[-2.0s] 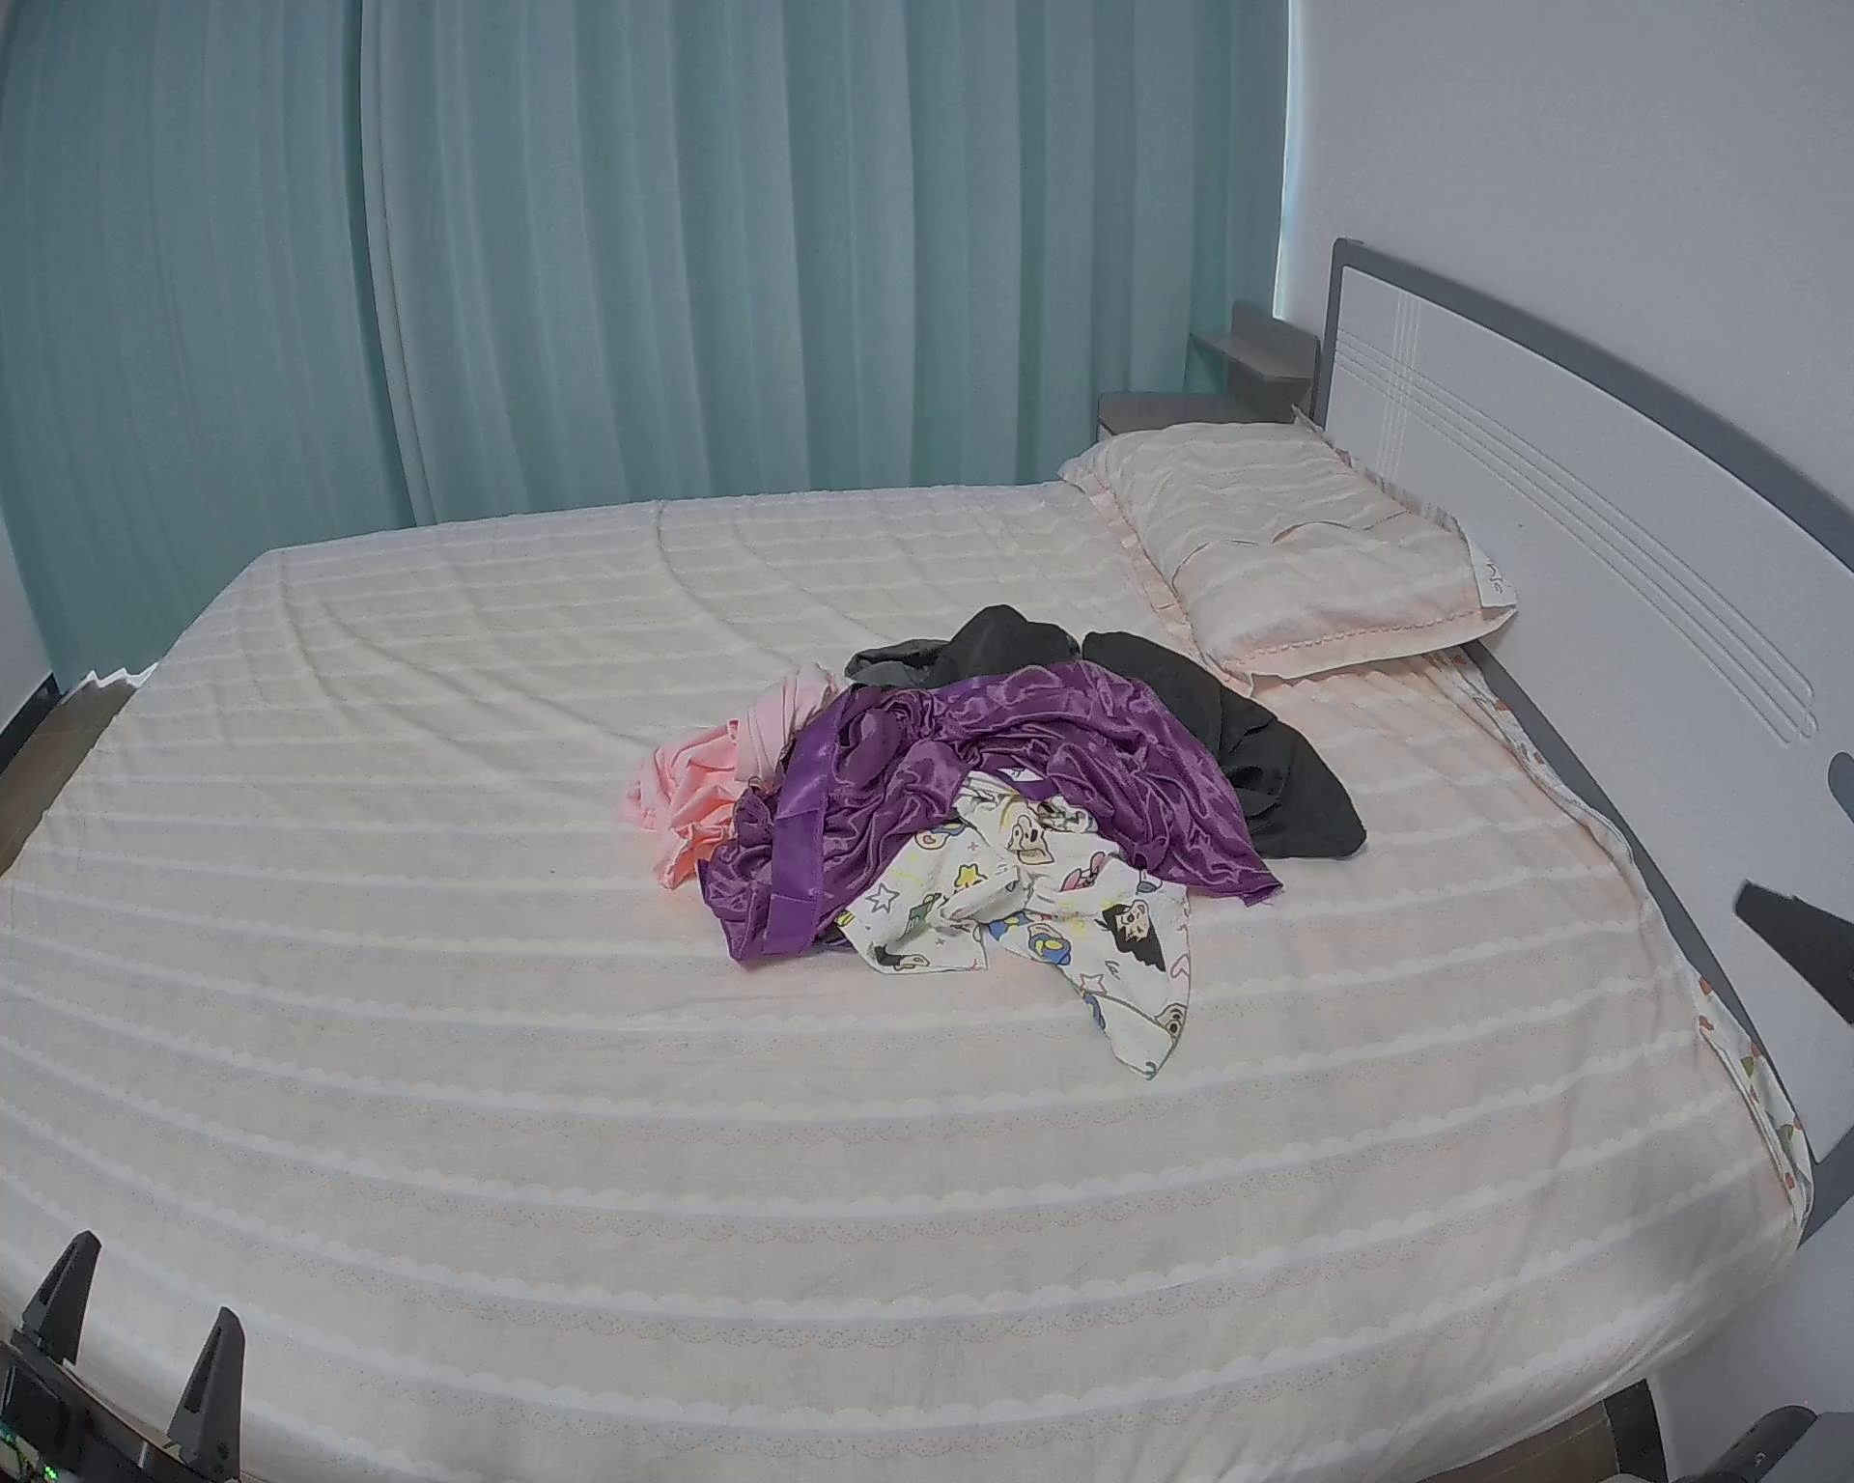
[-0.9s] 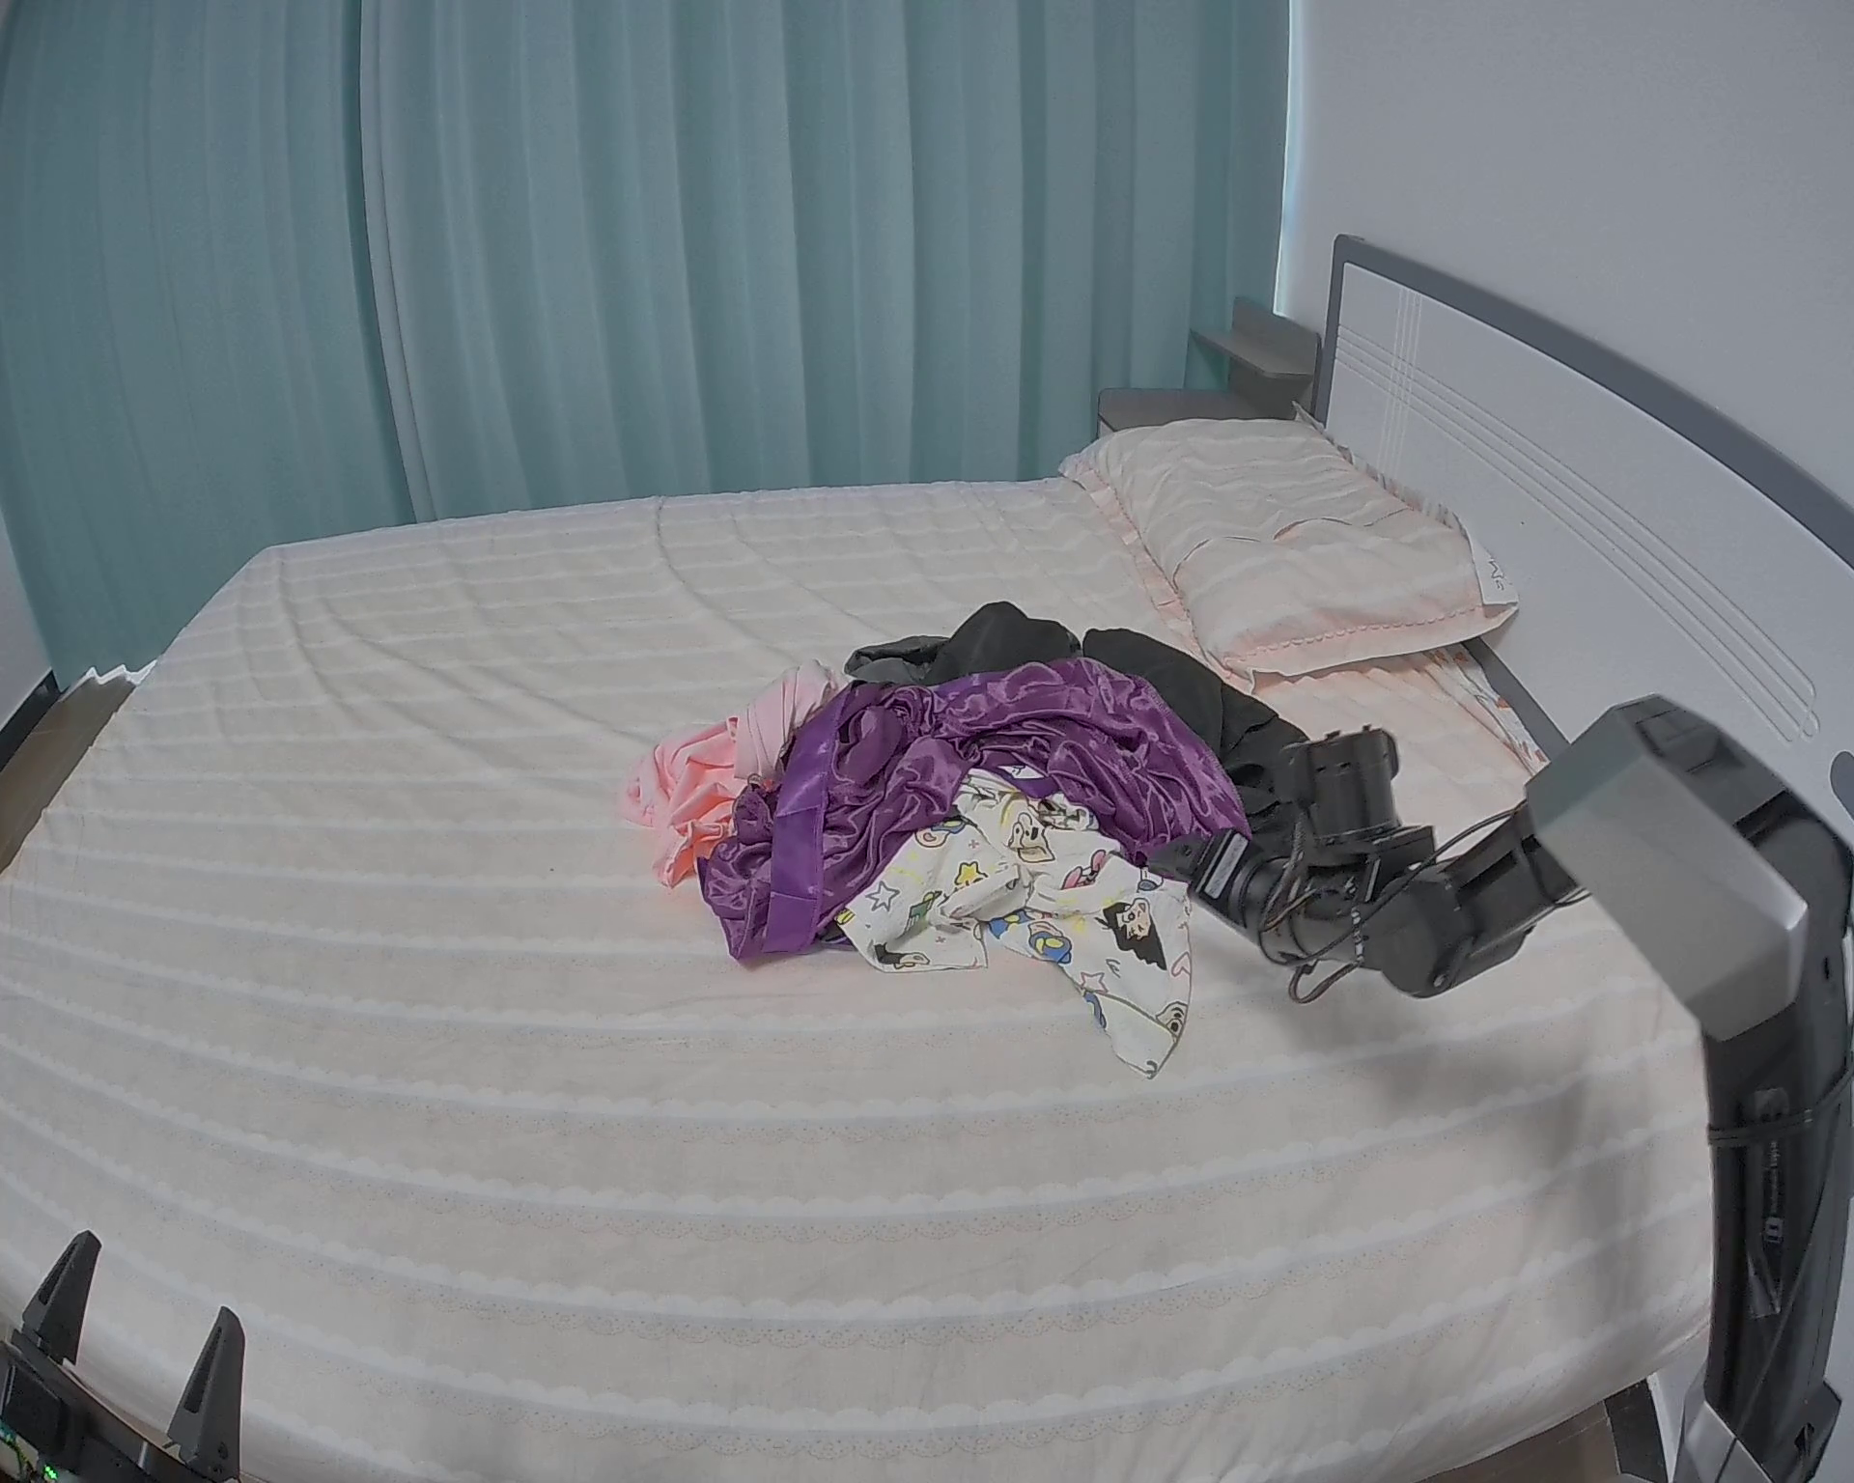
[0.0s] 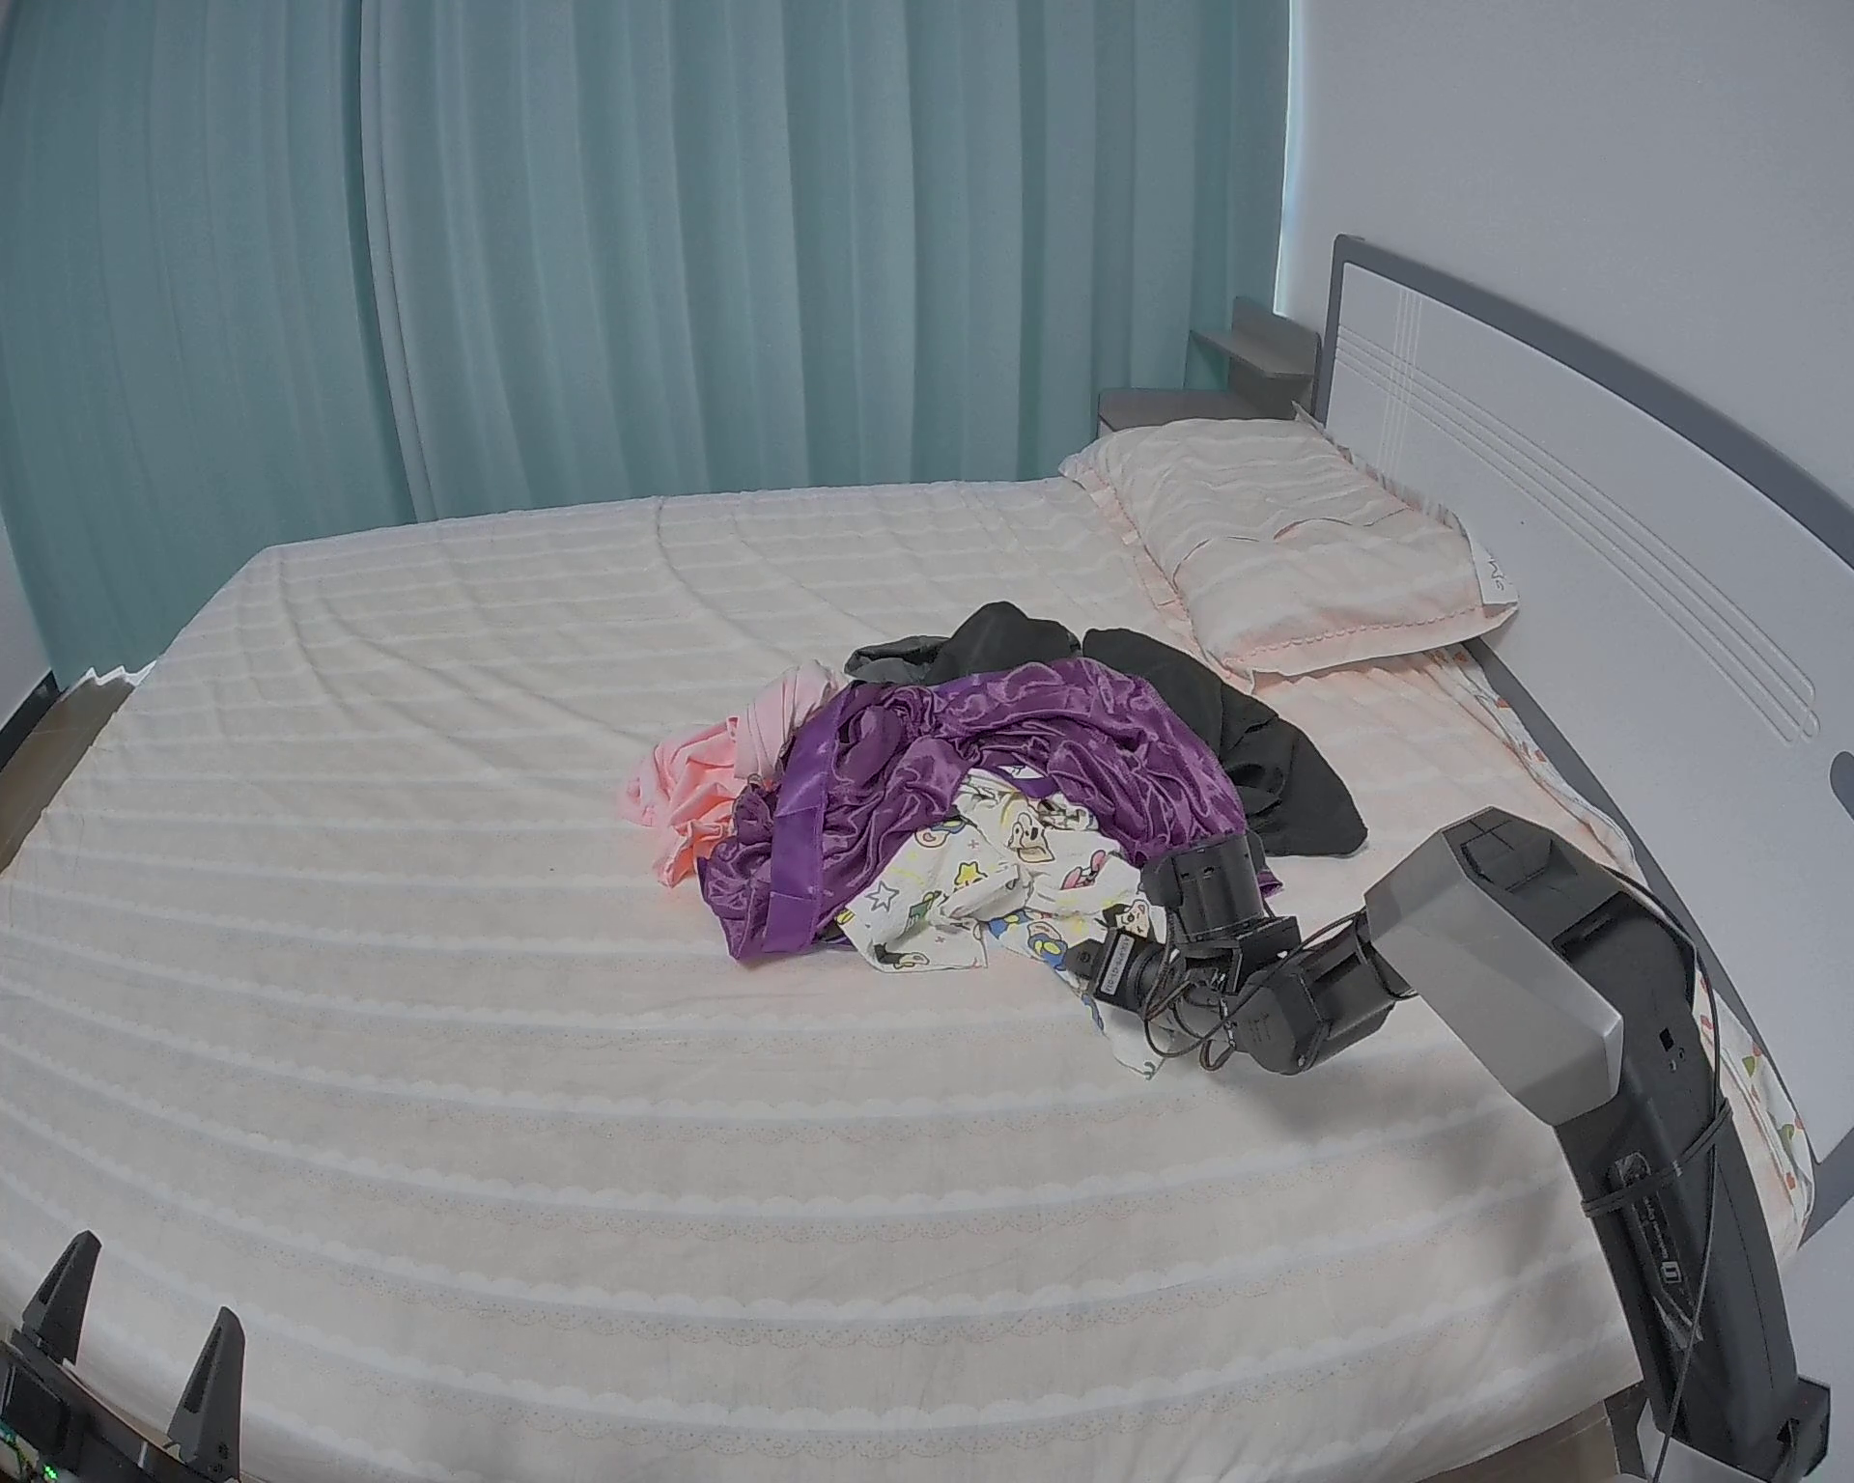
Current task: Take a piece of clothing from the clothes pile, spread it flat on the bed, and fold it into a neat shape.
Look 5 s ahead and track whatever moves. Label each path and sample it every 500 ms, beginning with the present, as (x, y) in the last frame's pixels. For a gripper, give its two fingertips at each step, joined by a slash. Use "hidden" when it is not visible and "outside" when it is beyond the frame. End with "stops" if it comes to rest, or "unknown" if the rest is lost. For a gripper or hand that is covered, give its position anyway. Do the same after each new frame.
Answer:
white cartoon-print garment: (1031, 904) (1031, 904) (1043, 918) (1084, 1039) (1103, 1098) (1116, 1141) (1169, 1116) (1232, 1074) (1222, 1055) (1179, 1068) (1195, 1049)
robot's left gripper: (95, 1238)/(226, 1311) (95, 1238)/(226, 1311) (95, 1238)/(226, 1311) (95, 1238)/(226, 1311) (95, 1234)/(233, 1318) (75, 1099)/(212, 1224) (325, 987)/(464, 1090) (698, 1002)/(859, 1060) (931, 1138)/(1095, 1172) (853, 1179)/(1026, 1225) (917, 1133)/(1092, 1166)
robot's right gripper: (1074, 958)/(1168, 994) (1110, 982)/(1115, 984) (1138, 1005)/(1143, 1008) (1227, 1105)/(1231, 1107) (1323, 1293)/(1324, 1290) (1338, 1278)/(1338, 1276) (1372, 1160)/(1371, 1160) (1445, 793)/(1440, 800) (1308, 607)/(1306, 618) (1292, 628)/(1291, 637) (1314, 600)/(1313, 610)

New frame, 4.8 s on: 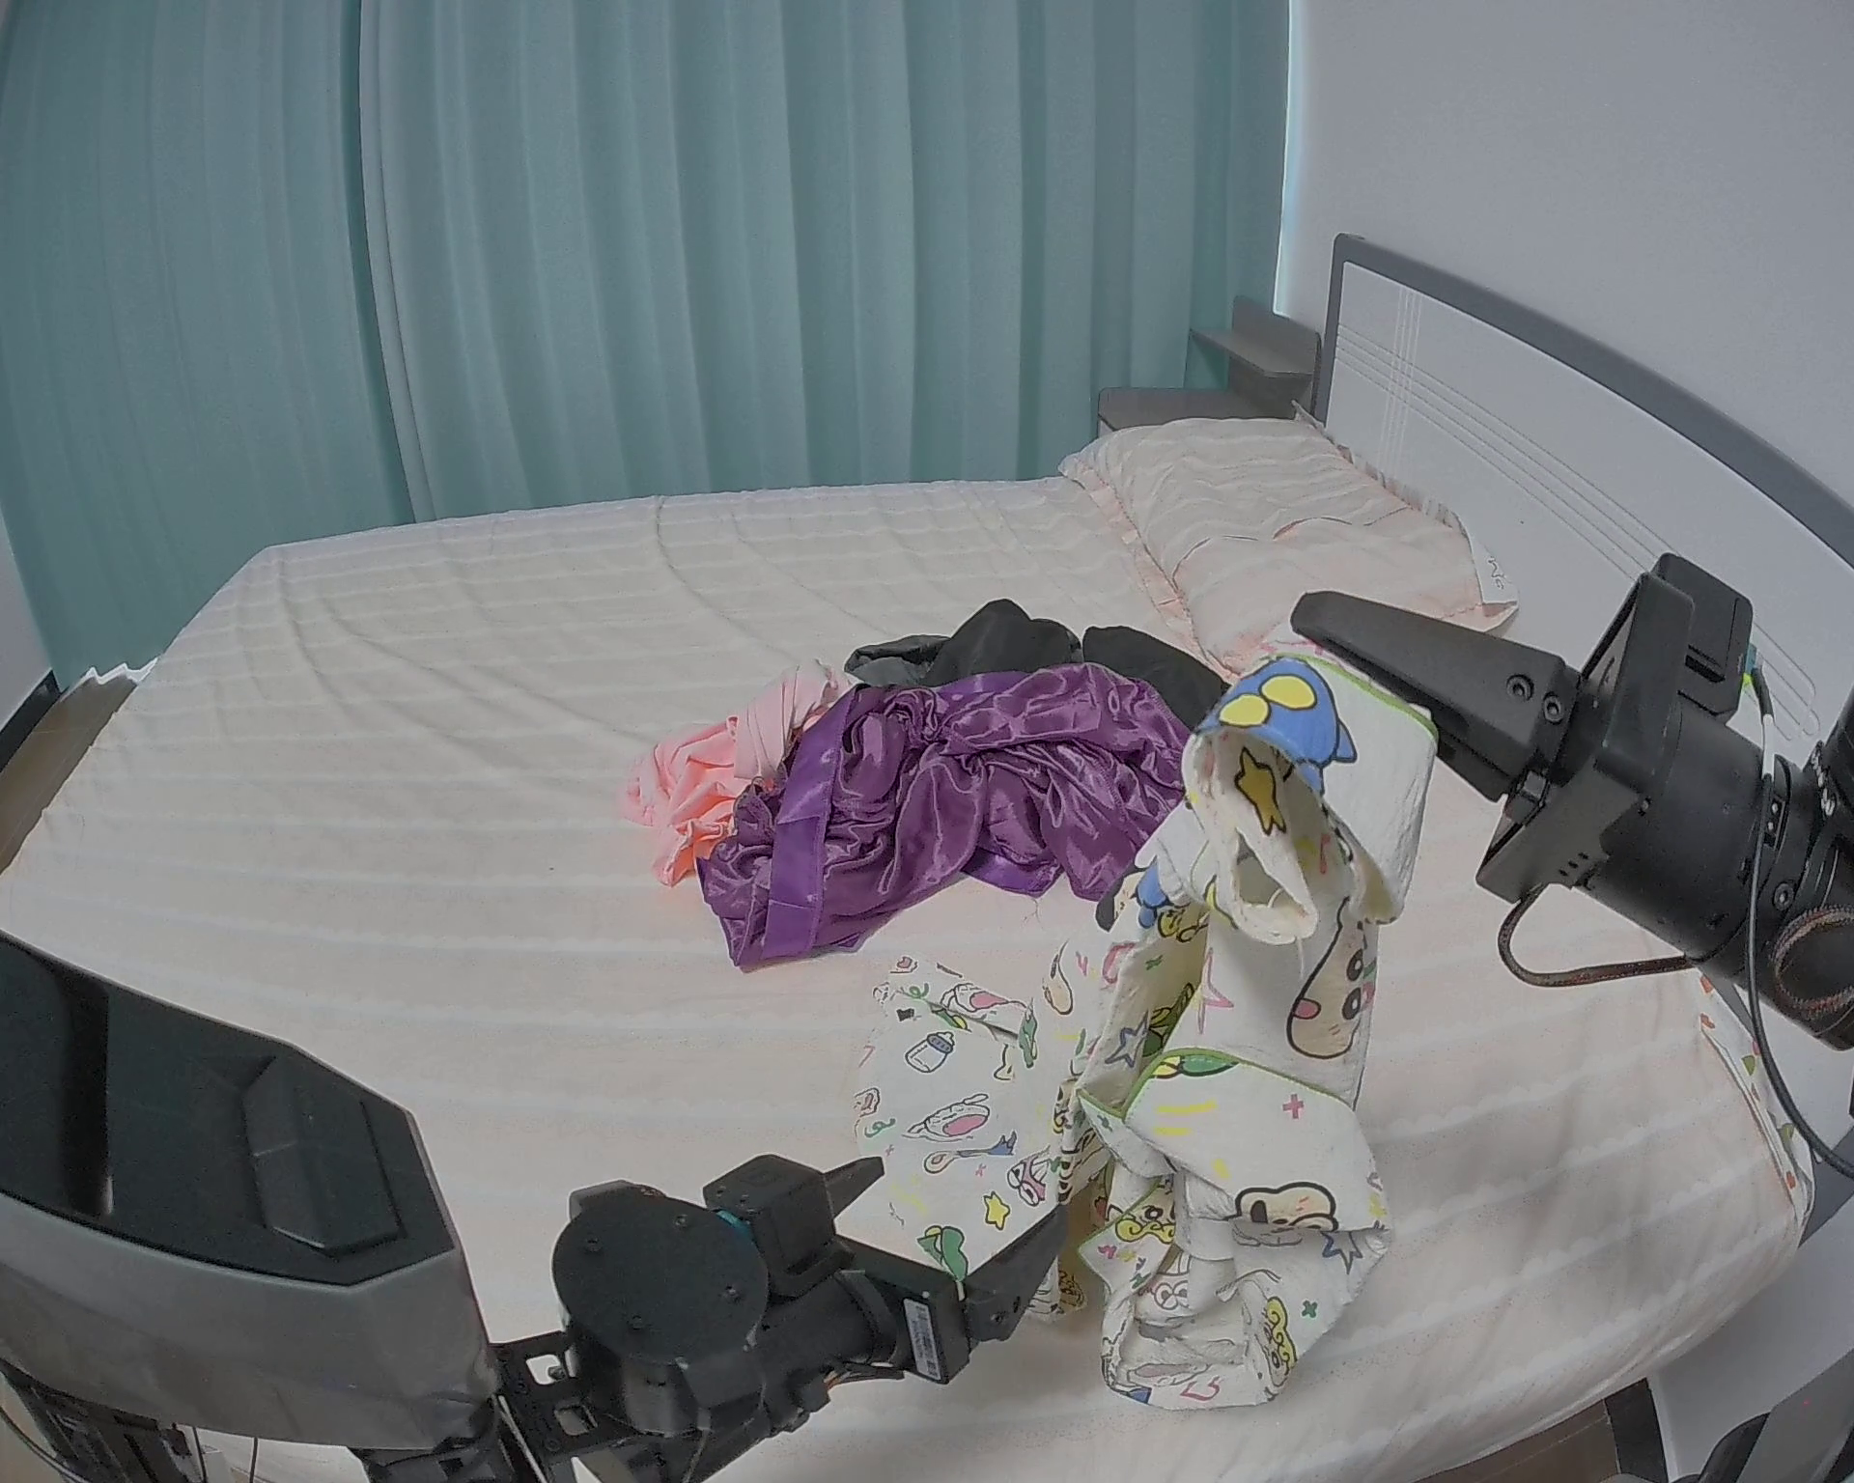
white cartoon-print garment: (1188, 1057) (1205, 1037) (1223, 1002) (1223, 1043) (1182, 1121) (1063, 962) (1050, 1031) (1041, 1088) (1043, 1102) (1043, 1097) (1059, 1072)
robot's left gripper: (873, 1167)/(1048, 1212) (922, 1114)/(1084, 1130) (897, 1131)/(1040, 1136) (909, 1180)/(914, 1180) (839, 990)/(844, 988) (811, 696)/(817, 692) (814, 723)/(819, 720) (797, 930)/(802, 927) (785, 953)/(789, 950) (774, 966)/(779, 964) (770, 970)/(775, 967)
robot's right gripper: (1305, 610)/(1304, 620) (1331, 570)/(1329, 581) (1360, 494)/(1358, 505) (1426, 613)/(1425, 622) (1388, 817)/(1389, 824) (1320, 612)/(1320, 621) (1352, 628)/(1352, 636) (1261, 860)/(1263, 866) (1285, 861)/(1287, 867) stops

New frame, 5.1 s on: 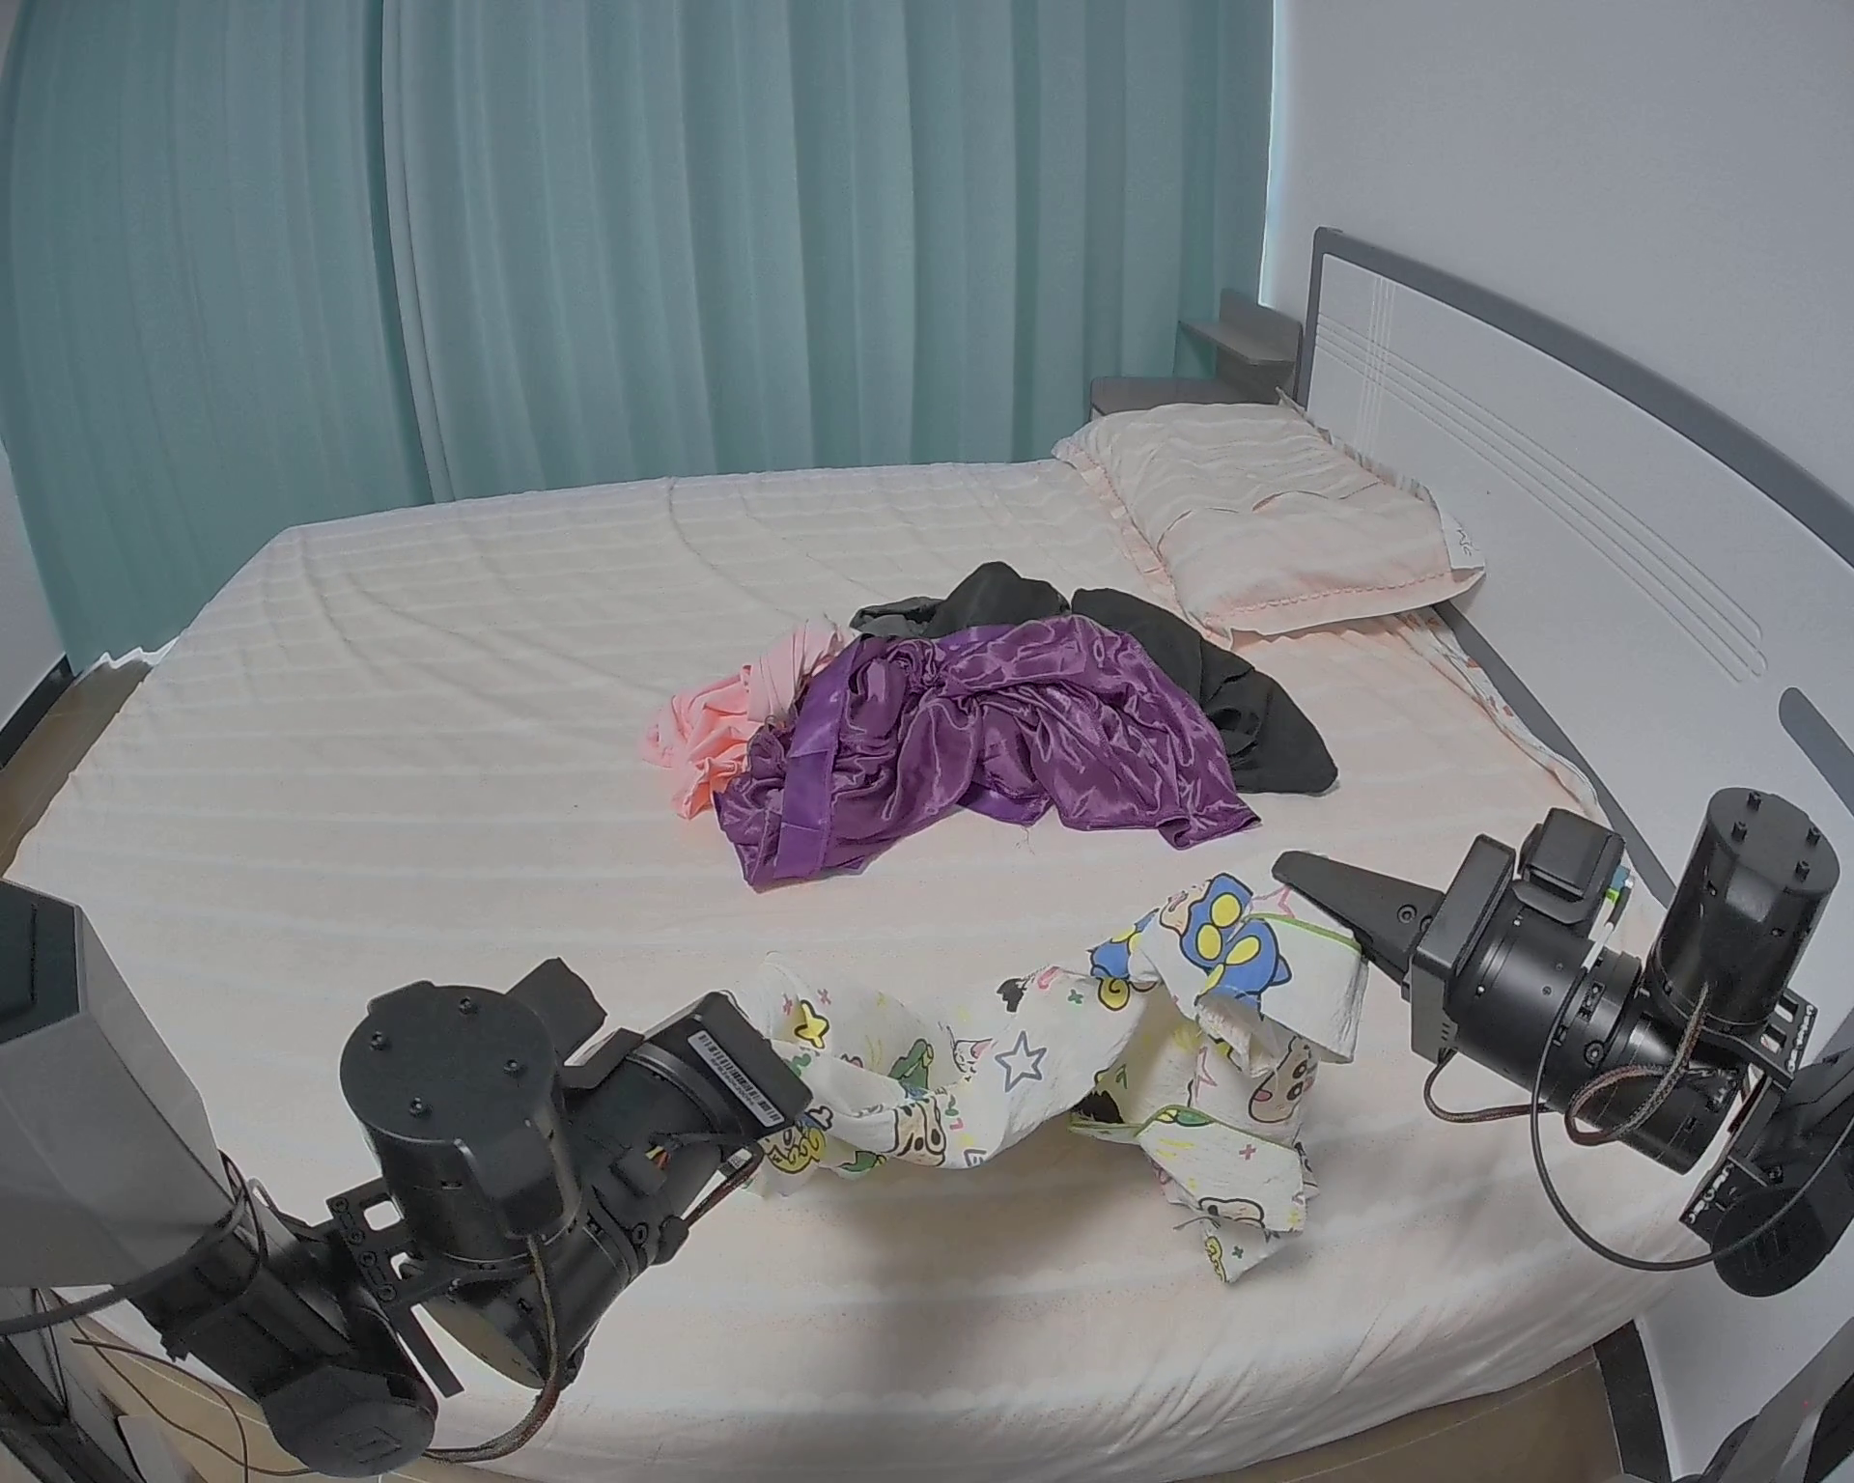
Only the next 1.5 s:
robot's right gripper: (1286, 865)/(1287, 871) (1260, 896)/(1262, 902) (1271, 879)/(1273, 885) (1273, 877)/(1275, 883)

